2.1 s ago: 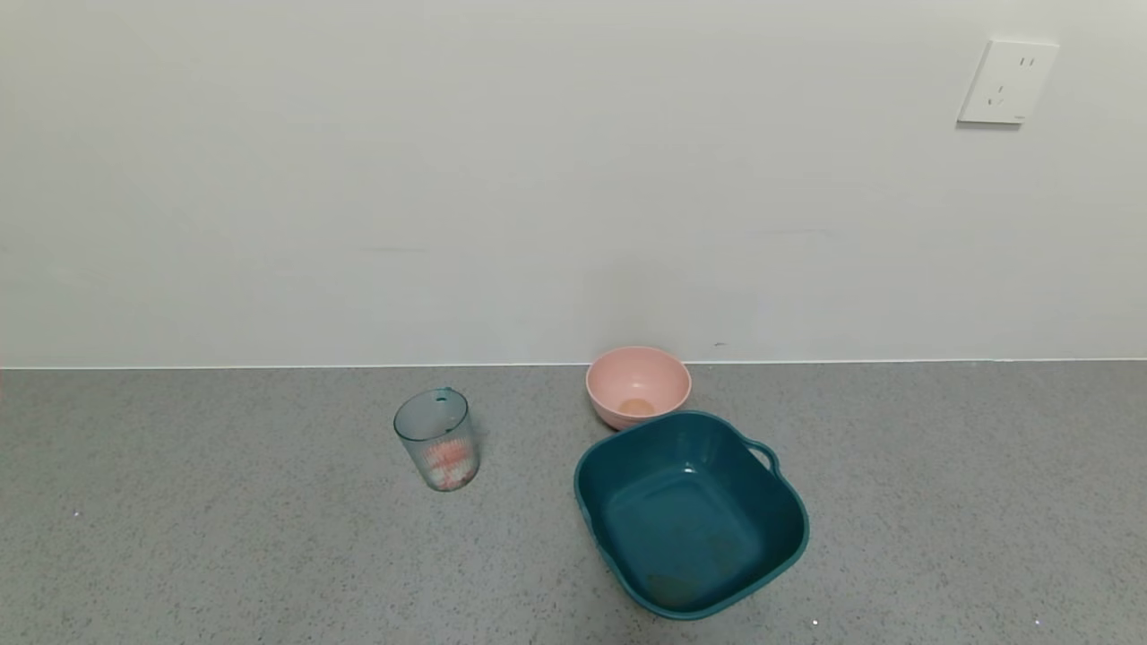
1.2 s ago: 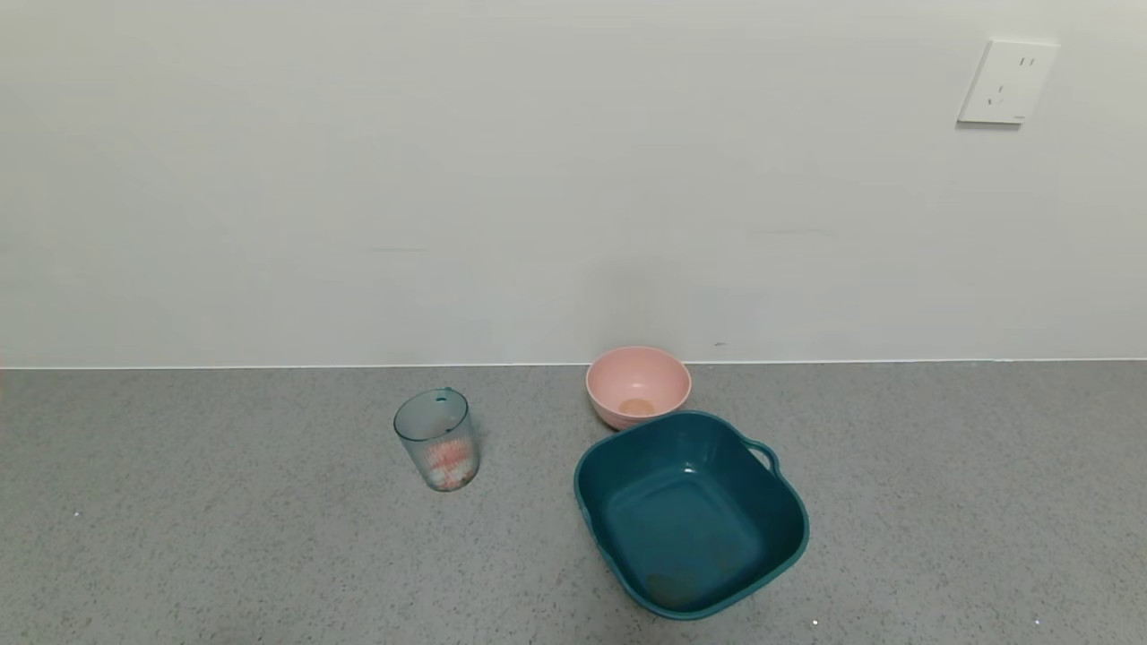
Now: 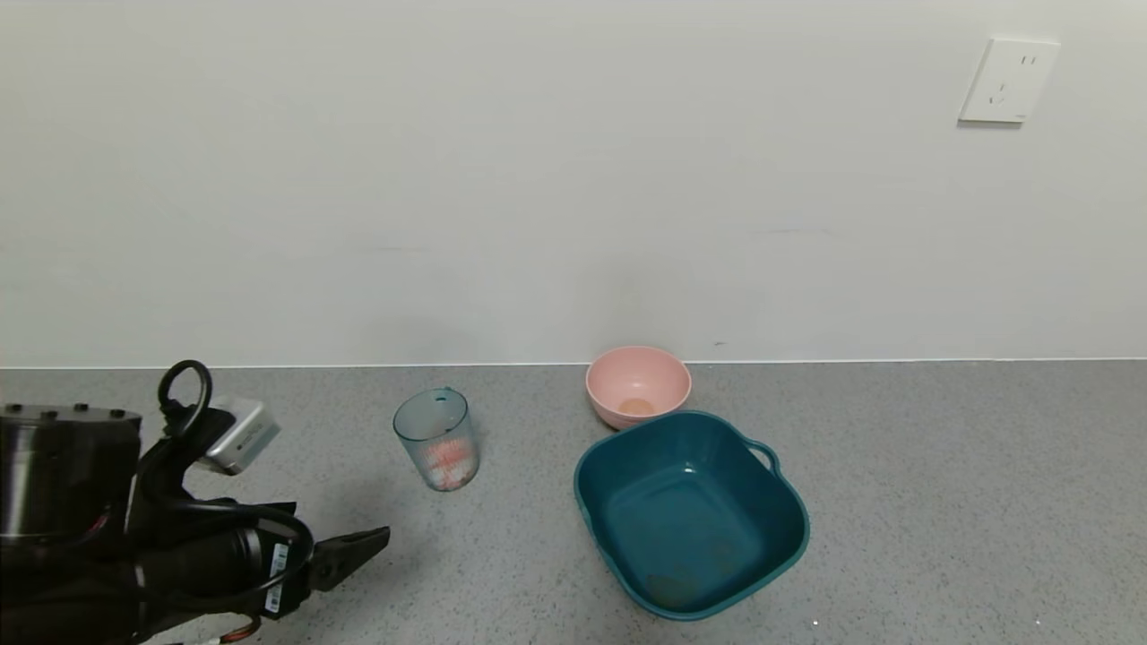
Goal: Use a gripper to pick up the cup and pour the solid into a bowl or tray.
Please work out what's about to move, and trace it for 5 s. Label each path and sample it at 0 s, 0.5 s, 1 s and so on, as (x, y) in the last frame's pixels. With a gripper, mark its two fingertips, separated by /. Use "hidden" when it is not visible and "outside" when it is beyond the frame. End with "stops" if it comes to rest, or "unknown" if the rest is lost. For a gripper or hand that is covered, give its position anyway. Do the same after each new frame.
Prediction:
translucent blue cup: (437, 439) (437, 439) (437, 439) (437, 439) (437, 439) (437, 439) (439, 436) (440, 420) (451, 387) (490, 376) (528, 364)
orange and white small pieces: (448, 464) (448, 464) (448, 464) (448, 464) (448, 464) (448, 464) (448, 463) (450, 445) (455, 416) hidden hidden
robot's left gripper: (292, 504)/(383, 526) (354, 483)/(434, 501) (387, 446)/(463, 462) (394, 456)/(468, 472) (403, 440)/(475, 454) (407, 439)/(474, 451) (415, 440)/(467, 450) (414, 426)/(467, 438) (421, 383)/(476, 400) (455, 341)/(512, 373) (502, 340)/(551, 389)

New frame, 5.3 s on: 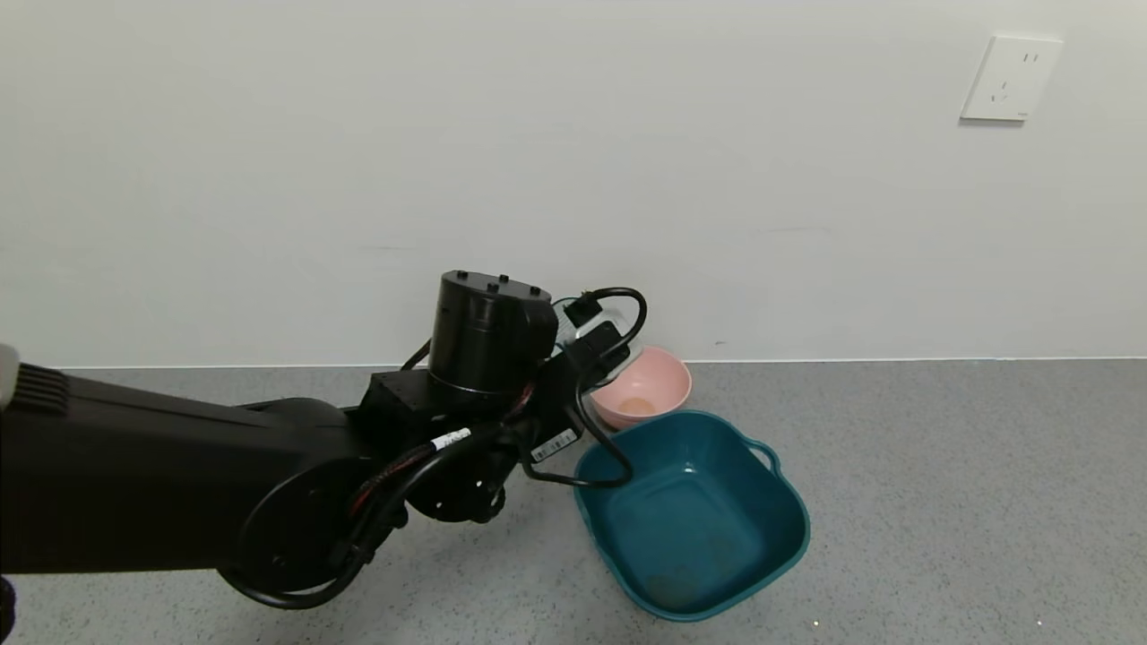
translucent blue cup: (554, 357) (566, 360) (571, 363) (561, 376) (570, 394) (582, 379) (592, 371) (584, 366) (565, 361) (534, 345) (494, 323)
orange and white small pieces: hidden hidden hidden (530, 381) (544, 393) (555, 383) (578, 391) (618, 442) (664, 515) (683, 545) (683, 545)
robot's left gripper: (523, 333)/(564, 391) (543, 318)/(560, 383) (549, 318)/(537, 382) (569, 342)/(541, 404) (574, 355)/(535, 416) (595, 340)/(545, 398) (609, 332)/(554, 389) (593, 316)/(559, 383) (557, 330)/(536, 397) (514, 318)/(518, 386) (455, 308)/(480, 373)

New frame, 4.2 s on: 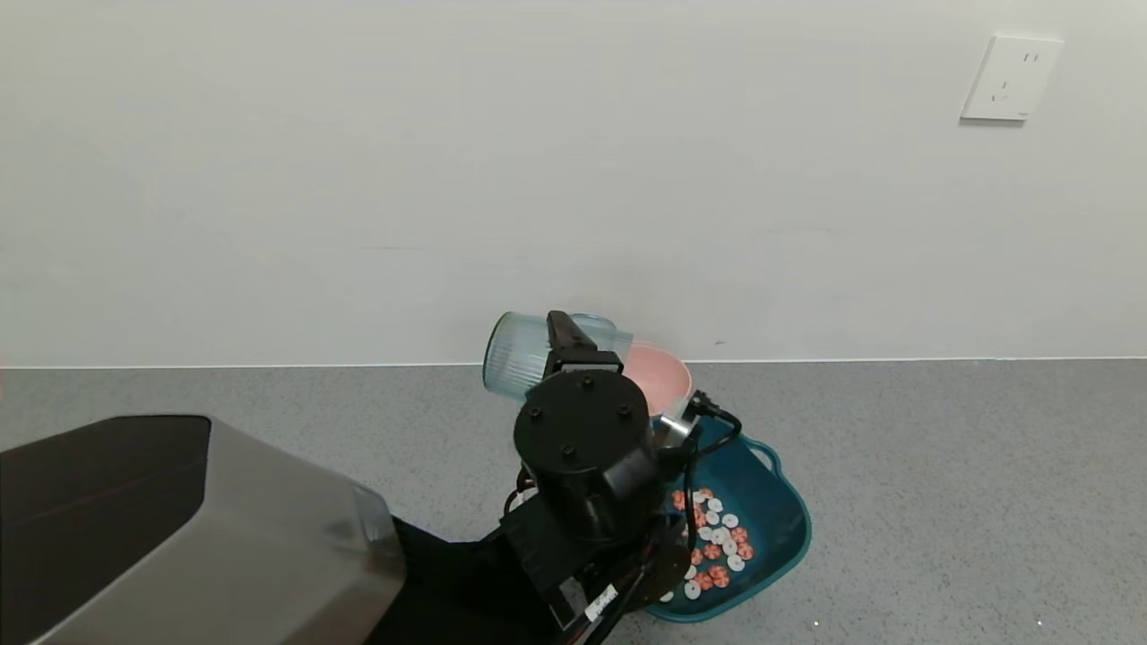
translucent blue cup: (557, 358) (518, 336) (478, 314) (432, 293) (376, 278) (329, 265) (310, 231) (290, 197) (262, 157) (225, 113) (200, 80)
robot's left gripper: (544, 325)/(531, 393) (491, 320)/(503, 388) (444, 303)/(479, 363) (374, 279)/(436, 324) (331, 274)/(402, 311) (275, 277)/(352, 305) (270, 272)/(348, 295) (239, 207)/(317, 259) (207, 108)/(286, 189) (166, 17)/(254, 119) outside/(285, 76)

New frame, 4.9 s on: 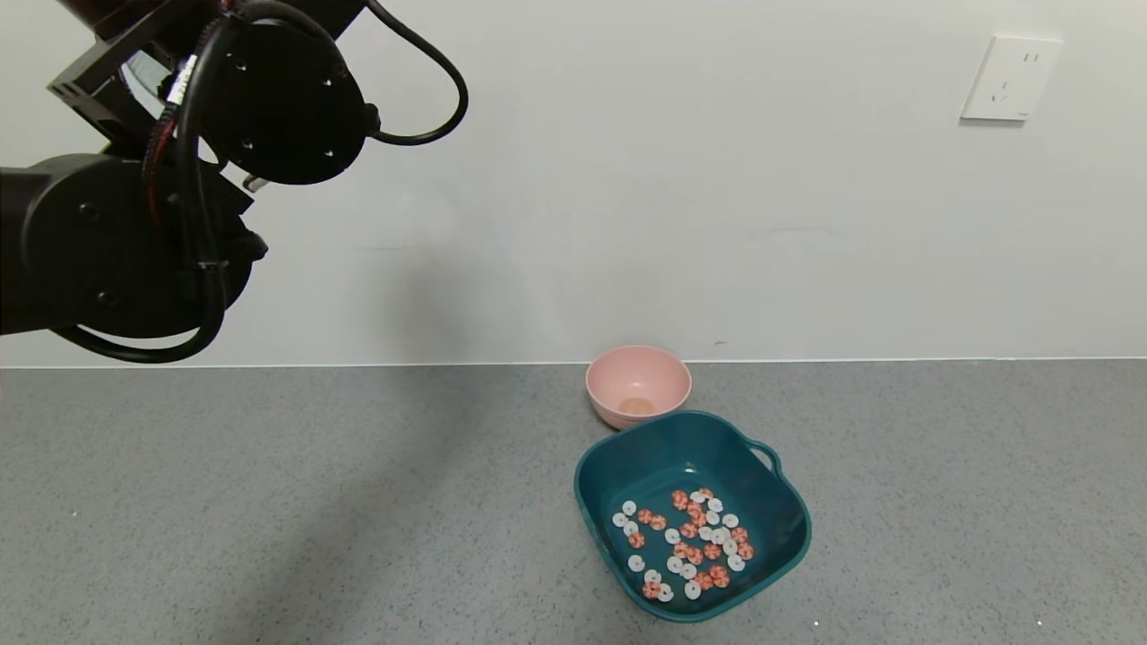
translucent blue cup: (194, 75) (238, 107) (283, 139) (327, 219) (371, 330) (402, 410) (407, 451) (411, 469) (418, 472) stops
robot's left gripper: outside/(275, 83) (209, 19)/(335, 67) (241, 124)/(350, 121) (323, 263)/(403, 252) (348, 374)/(418, 369) (374, 421)/(440, 419) (378, 476)/(442, 478) (380, 477)/(443, 478) (391, 481)/(452, 482) (391, 486)/(463, 488) (381, 479)/(461, 481)

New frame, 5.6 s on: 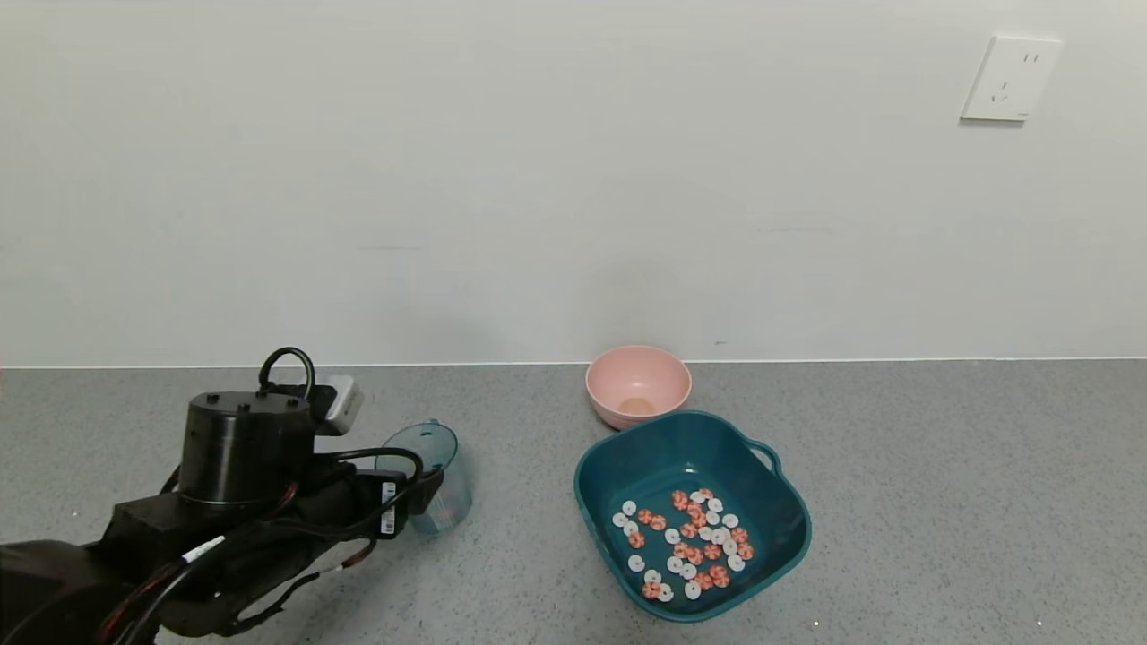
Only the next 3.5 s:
robot's left gripper: (338, 466)/(429, 471) (249, 487)/(357, 497) (114, 555)/(245, 563) (22, 636)/(165, 639) outside outside outside outside

